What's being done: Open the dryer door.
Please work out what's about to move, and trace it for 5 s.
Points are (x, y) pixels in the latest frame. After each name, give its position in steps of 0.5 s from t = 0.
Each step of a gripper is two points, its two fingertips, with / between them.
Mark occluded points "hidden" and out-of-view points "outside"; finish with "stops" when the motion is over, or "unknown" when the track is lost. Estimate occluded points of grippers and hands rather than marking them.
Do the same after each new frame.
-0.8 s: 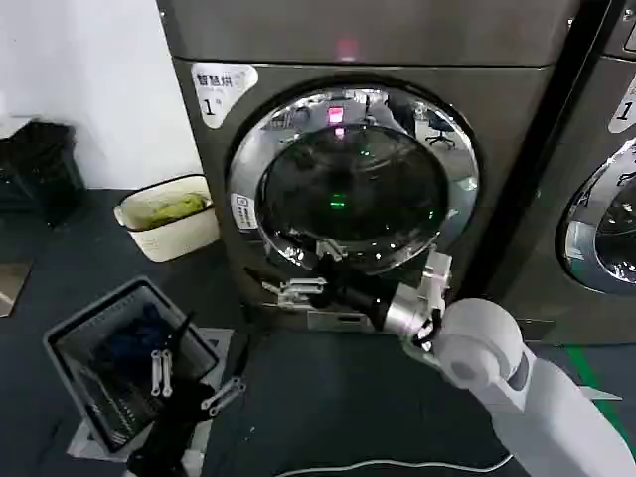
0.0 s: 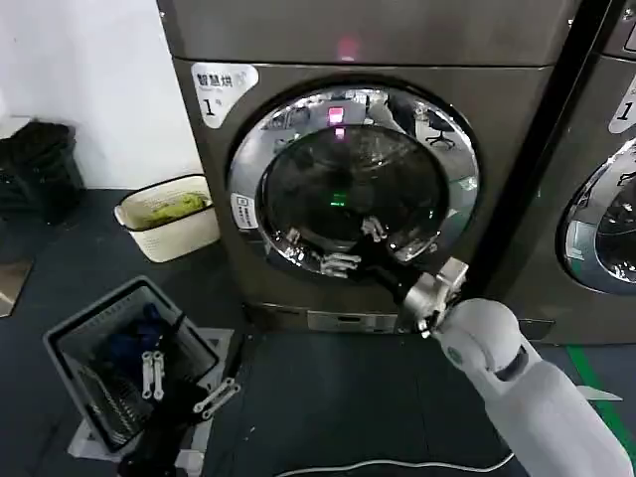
round chrome-rimmed dryer door: (353, 182) (353, 182) (353, 182) (353, 182) (353, 182) (350, 184) (346, 195) (349, 212) (356, 228) (364, 239) (391, 263)
left gripper: (184, 314)/(244, 339) (177, 311)/(238, 335) (175, 311)/(236, 336) (174, 311)/(235, 336) (170, 311)/(231, 335) (158, 313)/(226, 334) (105, 301)/(175, 323) (115, 271)/(175, 295) (152, 244)/(201, 271) (227, 240)/(261, 280) (303, 254)/(337, 306)
right gripper: (297, 241)/(343, 207) (292, 227)/(335, 200) (276, 218)/(318, 195) (250, 215)/(288, 193) (233, 217)/(264, 192) (218, 232)/(249, 201) (212, 258)/(242, 220) (230, 304)/(253, 249) (260, 340)/(280, 273) (333, 310)/(365, 258) (533, 297)/(573, 272)

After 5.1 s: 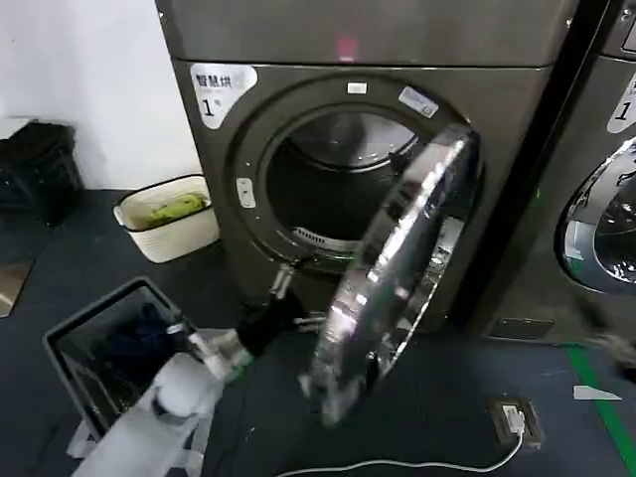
round chrome-rimmed dryer door: (397, 268) (463, 298) (541, 283) (590, 271) (593, 266) (596, 261) stops
left gripper: (318, 256)/(354, 311) (405, 254)/(433, 314) (487, 258)/(513, 312) (517, 263)/(543, 316) (468, 270)/(498, 328) (419, 277)/(452, 340) (280, 281)/(310, 331) (159, 311)/(181, 330) (146, 333)/(164, 343) (138, 333)/(155, 339) (132, 332)/(148, 336)

